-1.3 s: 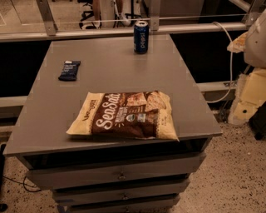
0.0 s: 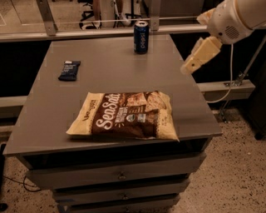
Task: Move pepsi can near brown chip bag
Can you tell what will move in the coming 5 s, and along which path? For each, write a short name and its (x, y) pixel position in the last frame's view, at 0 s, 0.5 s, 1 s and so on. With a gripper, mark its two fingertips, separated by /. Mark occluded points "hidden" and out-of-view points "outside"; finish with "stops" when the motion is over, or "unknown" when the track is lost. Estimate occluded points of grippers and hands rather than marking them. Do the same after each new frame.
blue pepsi can: (141, 37) (141, 37) (141, 37) (141, 37) (141, 37) (141, 37) (140, 37) (140, 37) (139, 37) (143, 38) (149, 44)
robot gripper: (185, 71)/(199, 19) (171, 63)/(189, 17) (159, 59)/(181, 19) (149, 57)/(174, 23) (140, 54)/(166, 26) (133, 50)/(158, 25) (131, 46)/(152, 26) (130, 44)/(147, 28) (132, 41)/(140, 33) (135, 42)/(143, 34) (141, 47)/(149, 39)

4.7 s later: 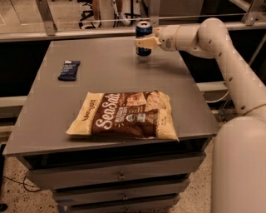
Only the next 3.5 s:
blue pepsi can: (144, 39) (151, 47) (157, 58) (161, 64) (163, 68) (164, 70) (164, 74) (164, 74)
robot gripper: (136, 42)/(144, 35) (143, 51)/(151, 42) (149, 62)/(156, 52) (154, 68)/(161, 57) (156, 71)/(163, 60) (158, 75)/(167, 60) (160, 83)/(173, 59) (174, 82)/(189, 57)

